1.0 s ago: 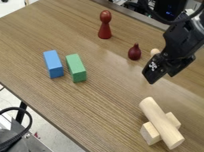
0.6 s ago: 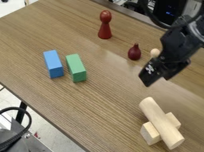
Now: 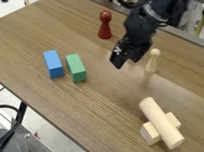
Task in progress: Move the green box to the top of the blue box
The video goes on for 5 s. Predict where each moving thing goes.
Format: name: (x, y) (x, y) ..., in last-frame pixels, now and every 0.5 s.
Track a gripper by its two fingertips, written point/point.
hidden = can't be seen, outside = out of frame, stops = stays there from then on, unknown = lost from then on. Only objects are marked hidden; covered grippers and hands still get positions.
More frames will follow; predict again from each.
green box: (76, 68) (76, 68) (76, 68) (76, 68) (76, 68) (72, 68) (68, 60) (64, 51) (57, 46) (50, 48) (44, 52)
blue box: (53, 64) (53, 64) (53, 64) (53, 64) (53, 64) (52, 65) (46, 65) (41, 66) stops
black robot gripper: (116, 66)/(133, 60) (93, 70)/(116, 66) (77, 66)/(101, 61) (68, 67)/(93, 61) (60, 68)/(84, 62) (58, 69)/(79, 63) (56, 59)/(74, 53) (55, 49)/(69, 44) (48, 44)/(63, 39) (40, 44)/(57, 42) (34, 48)/(50, 46)

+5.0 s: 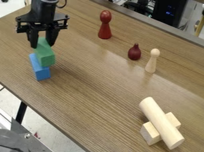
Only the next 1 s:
green box: (44, 52) (38, 56) (36, 56)
black robot gripper: (34, 48)/(50, 46) (26, 52)/(46, 51) (19, 56)/(46, 52)

